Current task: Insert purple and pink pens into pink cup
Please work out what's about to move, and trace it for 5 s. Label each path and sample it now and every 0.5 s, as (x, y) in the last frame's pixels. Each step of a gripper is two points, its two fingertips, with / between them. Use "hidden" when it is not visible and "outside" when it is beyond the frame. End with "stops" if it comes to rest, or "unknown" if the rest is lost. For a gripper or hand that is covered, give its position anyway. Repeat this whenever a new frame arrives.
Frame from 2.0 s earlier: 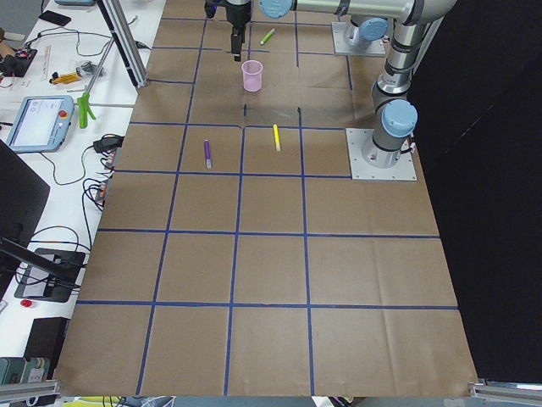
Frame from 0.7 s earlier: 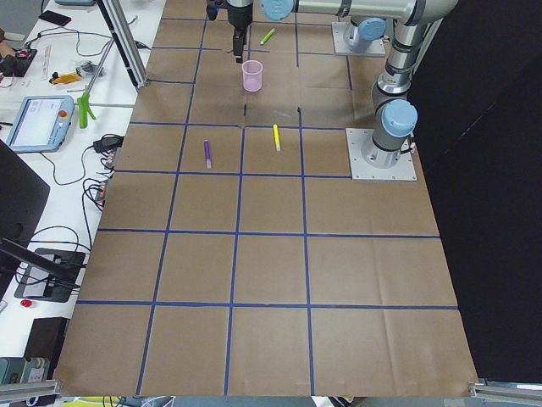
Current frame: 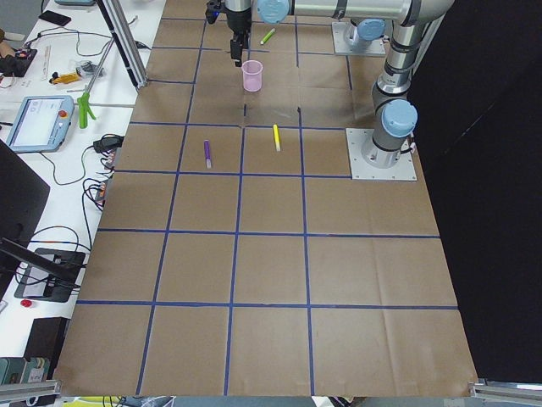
robot's left gripper: (239, 66)/(246, 51) (228, 72)/(244, 61) (218, 77)/(242, 71) (209, 98)/(233, 94) (203, 122)/(225, 122) (198, 132)/(220, 134) (198, 139)/(220, 140) (199, 144)/(220, 144) (202, 146)/(218, 146) (206, 146)/(212, 146) (205, 138)/(211, 138)
robot's right gripper: outside outside outside (252, 4)/outside (249, 22)/(234, 16) (247, 30)/(232, 25) (246, 35)/(231, 30) (246, 38)/(230, 33) stops

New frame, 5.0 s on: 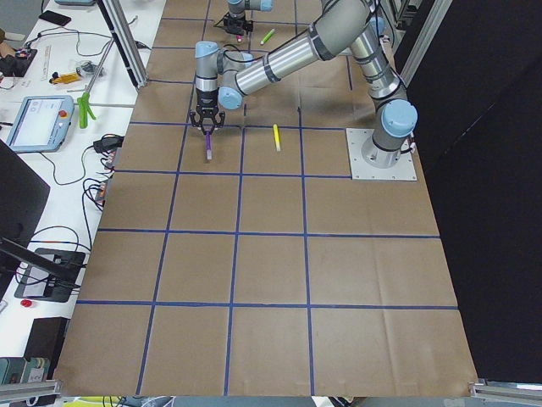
purple pen: (208, 146) (217, 118) (231, 85) (237, 60) (241, 53) (244, 57) (247, 61) (249, 69) stops
robot's left gripper: (205, 138)/(211, 138) (209, 111)/(215, 111) (221, 80)/(226, 78) (230, 45)/(235, 44) (232, 41)/(237, 39) (238, 46)/(242, 44) (240, 49)/(244, 48) (233, 55)/(246, 51) (232, 45)/(248, 38) (233, 41)/(247, 29) (241, 52)/(250, 38)
robot's right gripper: (247, 40)/(232, 37) (246, 40)/(234, 37) (242, 39)/(239, 39) (240, 39)/(237, 38) (234, 26)/(231, 26) (236, 17)/(232, 16) (240, 1)/(237, 0) outside outside outside (247, 12)/(244, 11)

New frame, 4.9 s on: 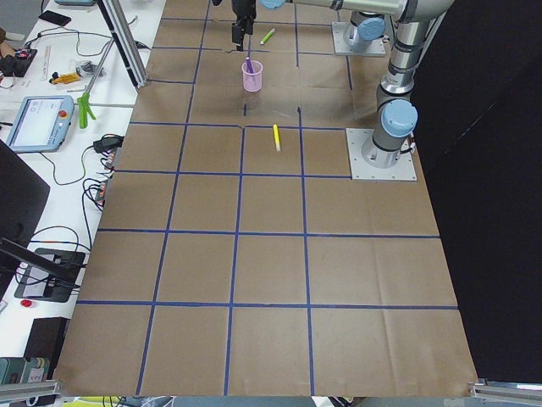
robot's left gripper: (240, 49)/(250, 35) (244, 59)/(250, 44) (249, 62)/(253, 48) (249, 65)/(252, 50) stops
robot's right gripper: (247, 6)/(244, 6) (247, 31)/(244, 31) (247, 45)/(244, 44) (253, 56)/(250, 55) (254, 64)/(251, 63) (253, 67)/(250, 66) (255, 64)/(242, 59) (252, 46)/(237, 41) (249, 20)/(242, 15) outside outside

